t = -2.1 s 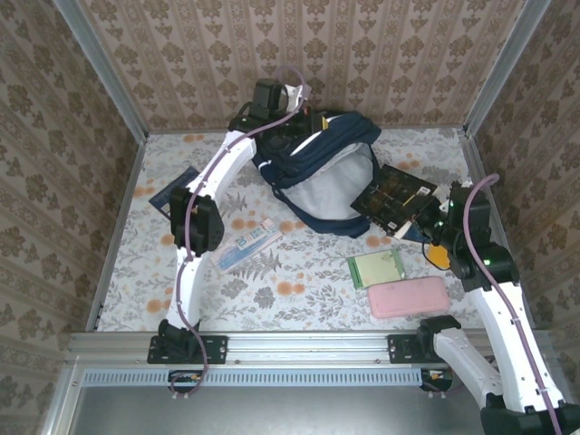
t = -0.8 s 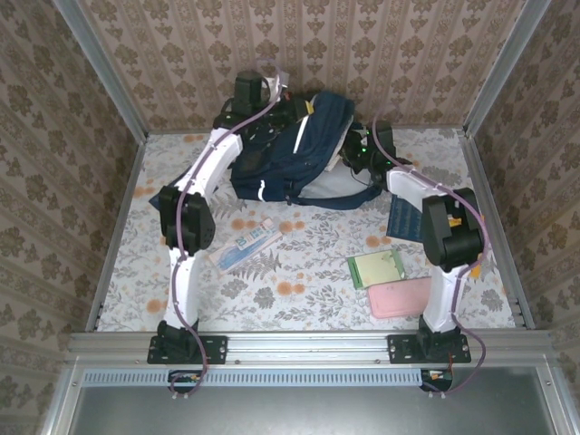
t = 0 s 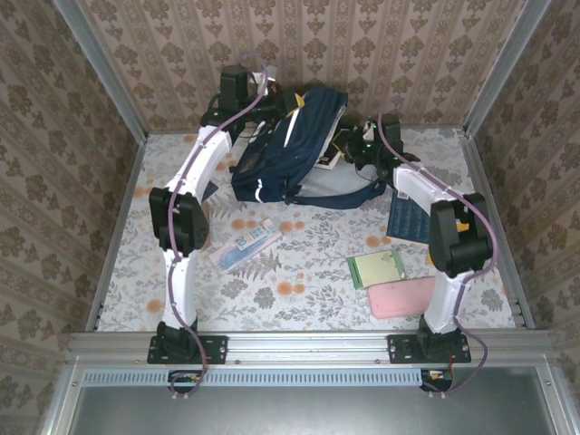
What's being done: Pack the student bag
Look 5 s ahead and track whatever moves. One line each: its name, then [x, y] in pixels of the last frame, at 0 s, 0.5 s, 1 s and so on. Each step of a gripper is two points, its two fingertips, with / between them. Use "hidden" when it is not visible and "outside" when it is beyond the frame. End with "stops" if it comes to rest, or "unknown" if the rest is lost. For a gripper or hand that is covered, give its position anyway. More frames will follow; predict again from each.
navy blue backpack: [306, 156] [306, 156] [307, 157] [305, 169] [303, 174] [301, 169] stops
small light green book: [376, 269] [376, 269] [376, 269] [376, 269] [376, 269] [376, 269] [350, 274] [325, 281] stops
robot's left gripper: [302, 103]/[302, 103] [303, 103]/[303, 103] [300, 102]/[300, 102] [309, 118]/[310, 117] [313, 160]/[325, 156] [294, 222]/[309, 219] [279, 258]/[295, 256] [292, 280]/[304, 278] stops
robot's right gripper: [333, 141]/[335, 144] [308, 132]/[317, 144] [322, 128]/[339, 140] [365, 147]/[385, 158] [386, 210]/[413, 224] [380, 242]/[406, 257] [354, 252]/[375, 266] [333, 262]/[349, 272] [331, 269]/[339, 274] [335, 270]/[342, 273] [329, 268]/[337, 273]

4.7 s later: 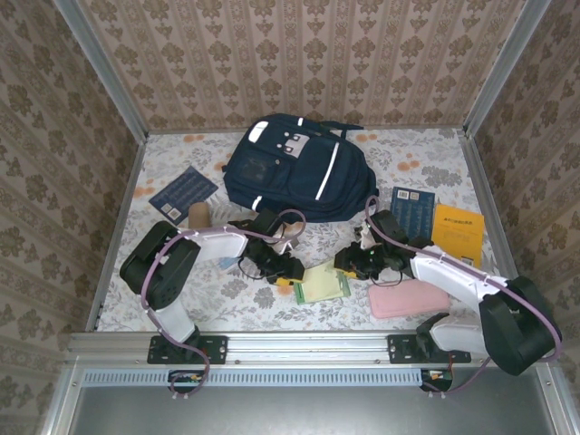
small light green book: [322, 283] [322, 285] [322, 281] [325, 271] [321, 263] [321, 257] [321, 251] [319, 241] [318, 233] [328, 230] [351, 232]
robot's left gripper: [293, 283]/[303, 281] [293, 283]/[303, 281] [278, 273]/[292, 268] [290, 272]/[301, 263] [298, 264]/[305, 253] [304, 253]/[305, 249] [301, 241]/[301, 238] [298, 225]/[299, 223] [296, 221]/[298, 219] [298, 219]/[302, 214] [312, 173]/[323, 170]
robot's right gripper: [333, 267]/[340, 271] [327, 271]/[335, 276] [330, 269]/[331, 270] [325, 254]/[326, 255] [325, 246]/[326, 247] [331, 248]/[332, 249] [333, 249]/[348, 265] [330, 234]/[341, 254] [336, 219]/[340, 232] [338, 226]/[339, 229] [381, 229]/[383, 231]

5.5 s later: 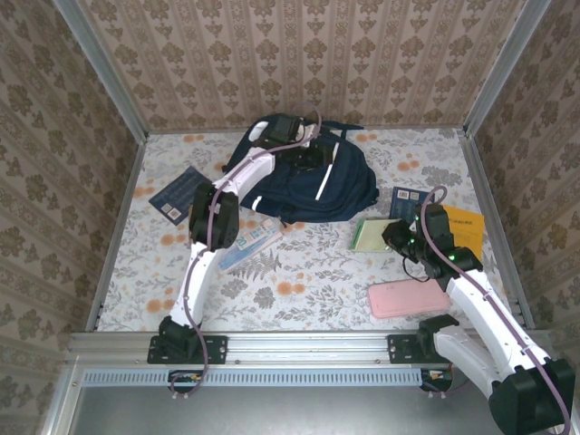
navy blue backpack: [301, 169] [302, 169] [303, 169] [301, 160] [300, 160] [301, 164] [302, 165] [303, 167] [306, 181] stops
small light green book: [377, 236] [376, 237] [374, 239] [370, 204] [350, 178] [320, 173] hidden hidden hidden hidden hidden
robot's left gripper: [321, 164]/[332, 162] [336, 173]/[343, 172] [335, 169]/[335, 169] [309, 121]/[309, 121] [302, 121]/[302, 121] [308, 123]/[308, 123] [307, 122]/[307, 122] [306, 125]/[306, 125] [321, 158]/[332, 154] [302, 181]/[314, 178] [302, 186]/[314, 184]
robot's right gripper: [386, 231]/[389, 234] [384, 238]/[387, 240] [384, 235]/[387, 237] [395, 203]/[397, 206] [363, 166]/[364, 168] [309, 172]/[310, 175] [293, 172]/[305, 187] [334, 170]/[353, 184] [404, 181]/[427, 197] [414, 180]/[441, 194] [403, 184]/[426, 199]

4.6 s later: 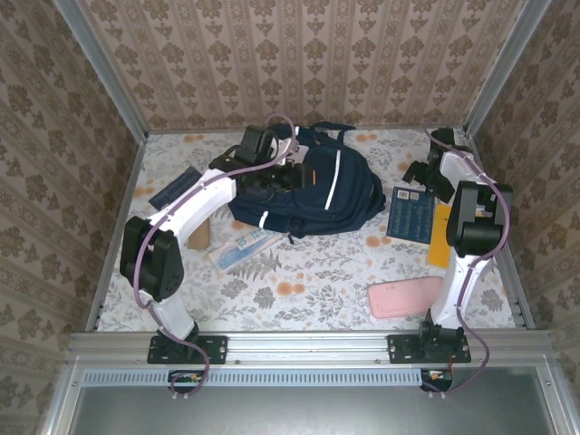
blue book with yellow title label: [411, 215] [400, 221] [390, 228] [380, 240] [370, 252] [347, 262] [336, 265] [328, 265] [323, 254] [309, 226] [311, 217]
robot's left gripper: [302, 183]/[314, 181] [303, 186]/[314, 184] [305, 190]/[316, 188] [307, 192]/[318, 190] [304, 210]/[316, 208] [290, 239]/[303, 235] [304, 250]/[315, 242] [316, 254]/[322, 249] [313, 242]/[315, 240] [296, 204]/[298, 204] [299, 199]/[301, 202]
robot's right gripper: [412, 182]/[438, 197] [402, 184]/[424, 200] [398, 191]/[412, 207] [400, 202]/[400, 203] [391, 225]/[392, 226] [364, 240]/[365, 241] [352, 239]/[353, 240] [348, 241]/[348, 242] [346, 233]/[353, 246] [345, 188]/[359, 198] [332, 186]/[342, 208]

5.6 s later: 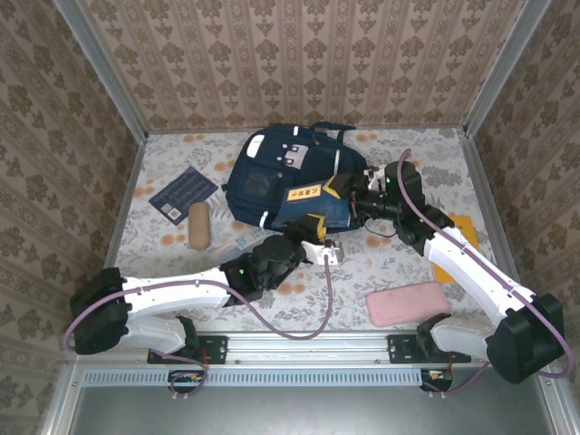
blue book with yellow title label: [314, 206] [328, 201] [336, 200] [335, 203] [334, 207] [326, 207] [331, 209] [352, 215] [398, 221] [398, 220] [394, 211]
robot's left gripper: [322, 219]/[323, 221] [322, 217]/[326, 233] [268, 179]/[289, 187] [295, 204]/[304, 195] [304, 192]/[304, 192] [296, 192]/[296, 191] [299, 195]/[299, 195] [303, 179]/[312, 173] [323, 177]/[337, 172] [334, 180]/[345, 177] [339, 181]/[339, 181]
robot's right gripper: [324, 187]/[328, 202] [334, 196]/[335, 198] [347, 197]/[348, 199] [346, 198]/[347, 200] [347, 199]/[348, 201] [348, 198]/[351, 205] [347, 197]/[349, 201] [375, 200]/[376, 201] [412, 214]/[414, 217] stops

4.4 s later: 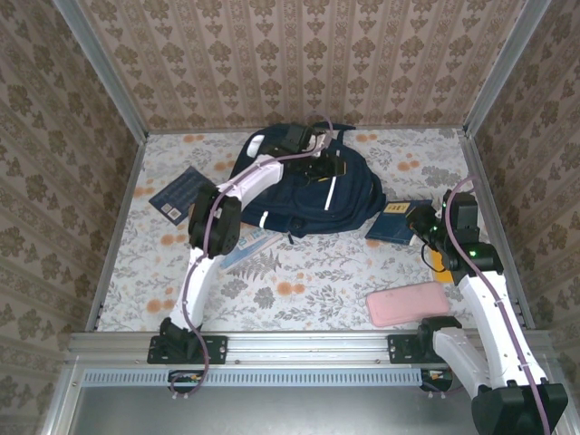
blue book with yellow title label: [399, 222] [395, 213] [391, 203] [388, 196] hidden hidden hidden hidden hidden hidden hidden
robot's left gripper: [332, 176]/[344, 173] [339, 183]/[339, 183] [334, 162]/[334, 162] [316, 137]/[316, 137] [311, 134]/[311, 134] [310, 130]/[310, 130] [308, 125]/[308, 125] [311, 133]/[311, 133] [331, 178]/[342, 173] [320, 185]/[335, 182] [344, 204]/[360, 203]
robot's right gripper: [412, 214]/[414, 217] [410, 213]/[412, 215] [416, 209]/[418, 211] [397, 181]/[398, 183] [359, 172]/[359, 174] [311, 169]/[312, 171] [305, 178]/[317, 189] [344, 176]/[362, 186] [448, 193]/[468, 213] [460, 223]/[480, 245] [464, 223]/[478, 248]

